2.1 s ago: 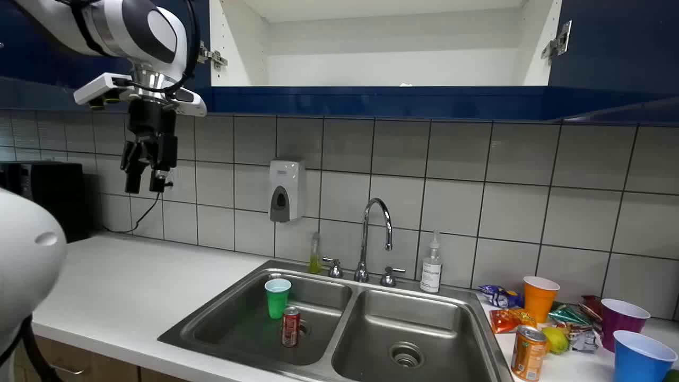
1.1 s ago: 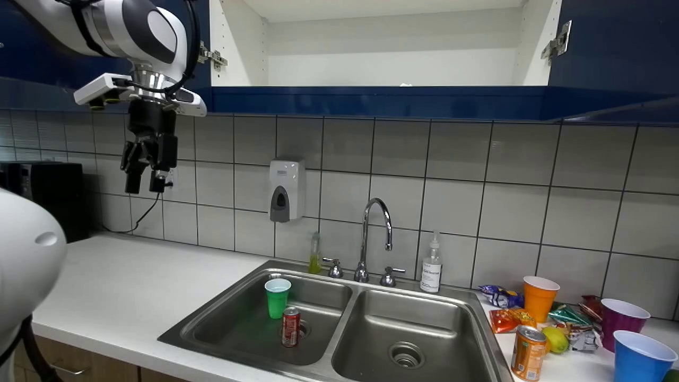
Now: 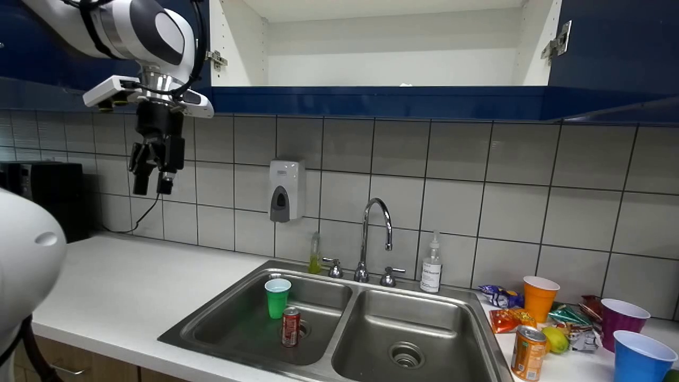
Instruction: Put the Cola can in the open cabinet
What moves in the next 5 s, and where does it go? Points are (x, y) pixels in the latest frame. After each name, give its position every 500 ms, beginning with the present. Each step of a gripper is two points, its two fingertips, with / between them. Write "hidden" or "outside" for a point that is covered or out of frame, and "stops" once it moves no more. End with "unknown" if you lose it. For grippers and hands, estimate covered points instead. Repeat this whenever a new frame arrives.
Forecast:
gripper: (166, 194)/(141, 195) (190, 202)/(163, 201) (213, 220)/(182, 217) (231, 240)/(201, 237) (243, 270)/(214, 264) (254, 295)/(227, 286) (265, 308)/(237, 300) (279, 311)/(252, 304) (282, 319)/(256, 312) (281, 329)/(255, 323) (281, 340)/(255, 334)

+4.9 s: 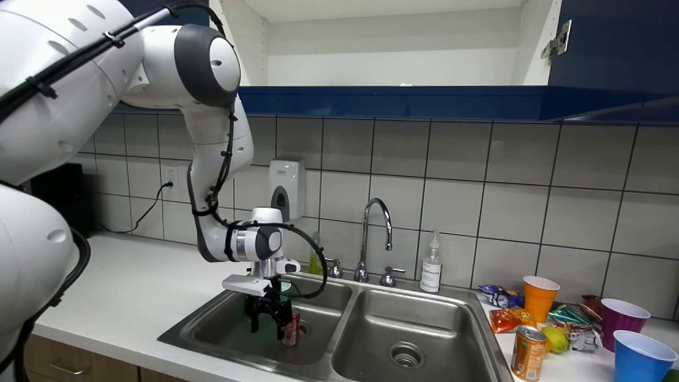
gripper: (281, 338)/(255, 332) (284, 346)/(259, 340) (288, 340)/(264, 334) (290, 334)/(268, 328) (294, 330)/(274, 324) (296, 327)/(276, 322) (296, 330)/(276, 324) (296, 329)/(277, 323) (296, 326)/(277, 320) stops

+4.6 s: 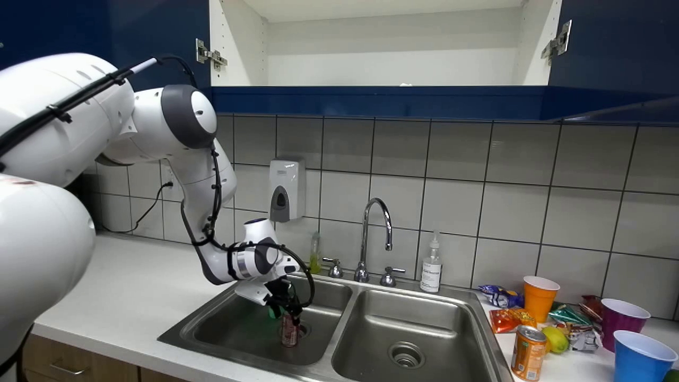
red cola can: (291, 327) (291, 327) (291, 327) (290, 326) (288, 318) (285, 306) (275, 296) (260, 298) (248, 300) (237, 302) (227, 295)
gripper: (297, 323)/(279, 317) (299, 322)/(281, 316) (297, 323)/(285, 319) (297, 323)/(285, 319) (295, 317)/(283, 313) (293, 300)/(281, 297) (282, 292)/(269, 290) (268, 294)/(254, 293) (261, 293)/(245, 292) (249, 296)/(231, 294) (233, 298)/(215, 296)

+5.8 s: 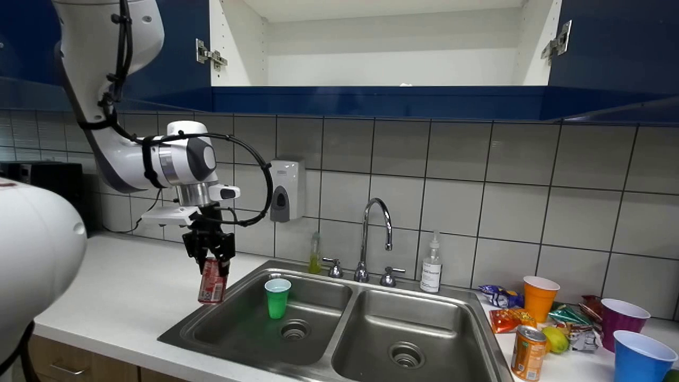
red cola can: (213, 281) (212, 265) (212, 247) (208, 230) (202, 214) (197, 197) (198, 173) (198, 149) (195, 128) (199, 114) (208, 104)
gripper: (225, 275)/(206, 274) (223, 260)/(204, 259) (224, 242)/(206, 241) (215, 224)/(198, 224) (207, 210)/(189, 210) (208, 190)/(191, 191) (209, 167)/(192, 169) (208, 140)/(192, 143) (204, 119)/(188, 123) (206, 104)/(190, 109) (217, 95)/(203, 101)

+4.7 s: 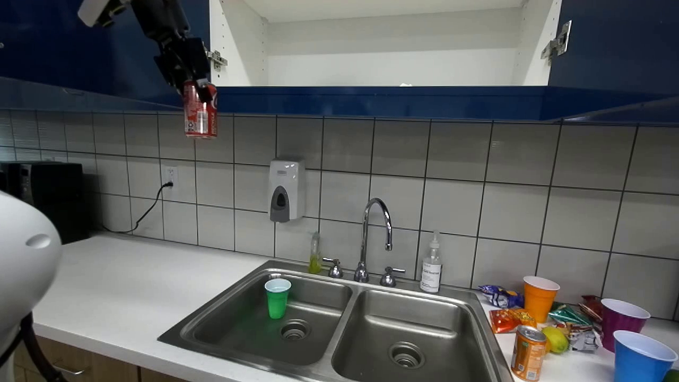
red cola can: (201, 109) (211, 100) (219, 88) (225, 75) (233, 63) (241, 54) (249, 48) (256, 45) (263, 46) (268, 48) (273, 50)
gripper: (209, 101)/(194, 106) (220, 92)/(206, 98) (227, 78)/(213, 84) (233, 65)/(219, 71) (243, 52)/(229, 58) (249, 44)/(234, 50) (256, 39)/(242, 46) (263, 35)/(249, 41) (271, 33)/(257, 40) (276, 39)/(262, 44) (280, 42)/(266, 47)

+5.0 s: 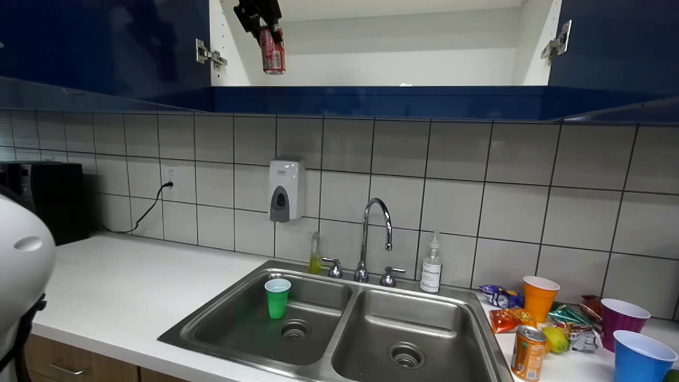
red cola can: (273, 50) (279, 51) (286, 53) (293, 57) (298, 64) (300, 68) stops
gripper: (280, 42)/(266, 47) (285, 44)/(272, 48) (293, 45)/(279, 50) (300, 50)/(287, 54) (304, 59)/(291, 63) (307, 62)/(294, 65) (310, 63)/(297, 66) (315, 67)/(296, 72) (313, 67)/(294, 71) (311, 65)/(292, 70) (307, 59)/(288, 65)

